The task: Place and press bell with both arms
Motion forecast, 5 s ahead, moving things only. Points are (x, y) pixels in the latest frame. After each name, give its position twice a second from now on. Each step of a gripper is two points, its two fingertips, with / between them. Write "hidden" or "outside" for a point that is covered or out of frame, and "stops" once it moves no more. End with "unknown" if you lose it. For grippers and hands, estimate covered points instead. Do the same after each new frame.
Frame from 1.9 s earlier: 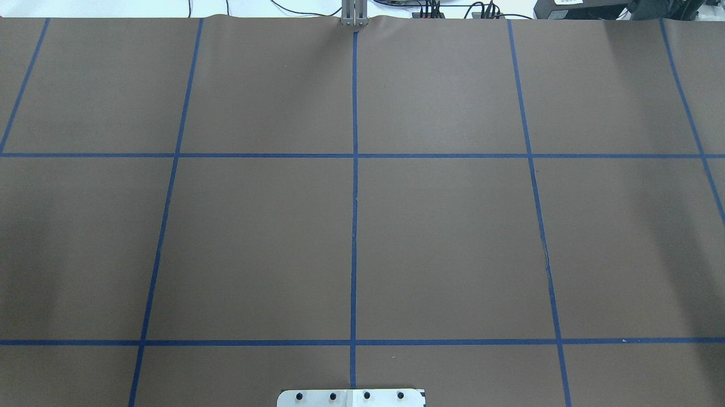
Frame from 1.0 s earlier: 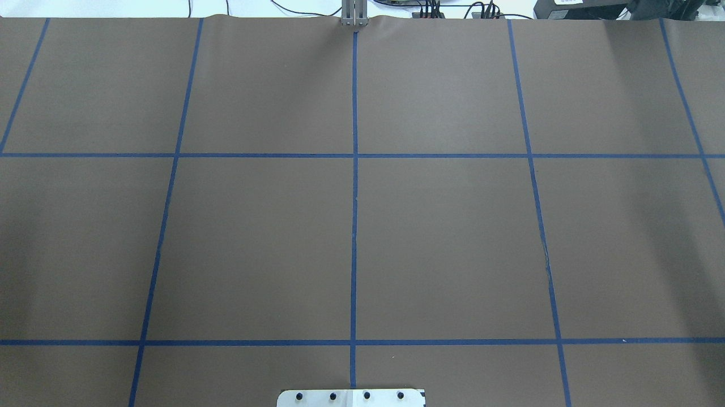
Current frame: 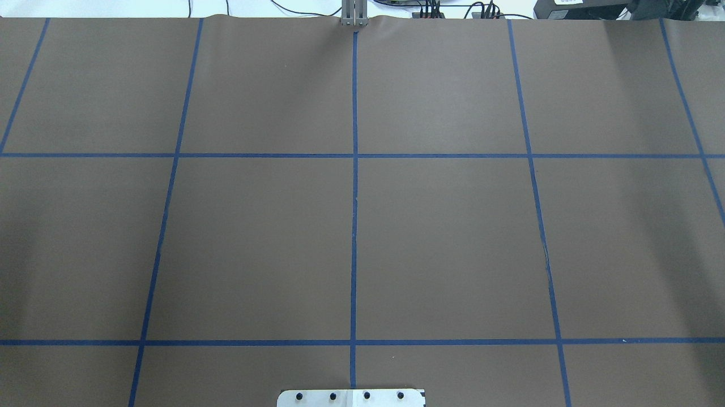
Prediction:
light blue bell: hidden hidden hidden hidden hidden hidden hidden hidden hidden (108, 244) (247, 193)
robot's left gripper: outside outside outside outside outside outside outside outside outside (109, 242)/(141, 244) (244, 189)/(276, 190)

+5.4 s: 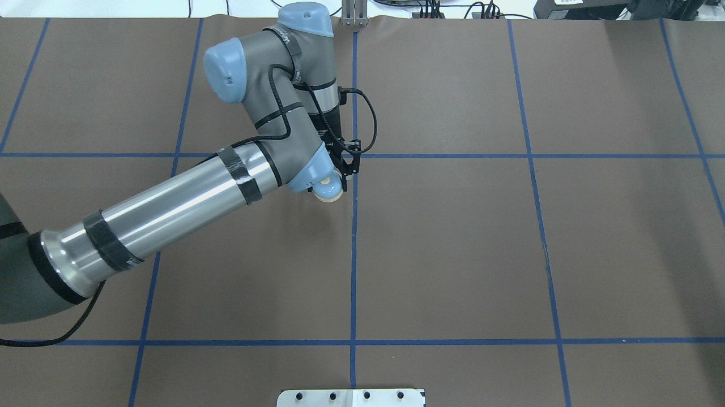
light blue bell: (327, 187) (351, 201) (357, 202) stops
robot's left gripper: (313, 190)/(344, 189) (337, 205)/(367, 204) (342, 206)/(371, 204) (343, 206)/(379, 204) (330, 180)/(373, 175) (239, 179)/(283, 176) (143, 175)/(186, 176) (108, 181)/(151, 183) stops
robot's right gripper: outside outside outside outside outside (680, 172)/(719, 166) (500, 186)/(539, 192) (385, 207)/(389, 207) (360, 201)/(360, 201) (358, 198)/(358, 198) (362, 190)/(362, 190)

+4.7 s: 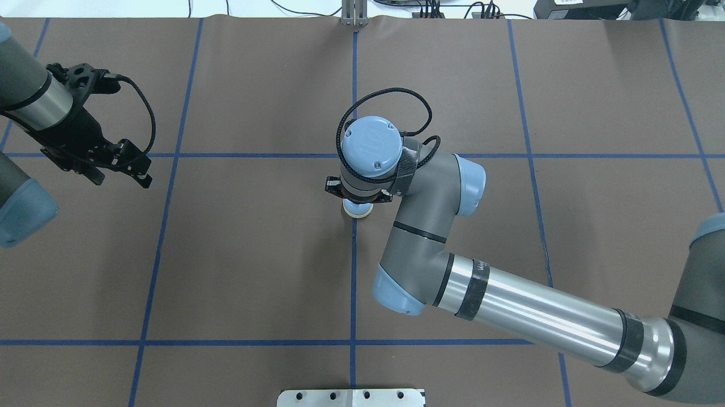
robot's left gripper: (106, 181)/(149, 184) (107, 181)/(149, 184) (97, 174)/(141, 177) (18, 158)/(59, 166) outside outside outside outside outside outside outside
robot's right gripper: (358, 197)/(358, 197) (370, 186)/(370, 186) (414, 182)/(414, 182) (504, 177)/(523, 180) (629, 161)/(675, 162) outside outside outside outside outside outside

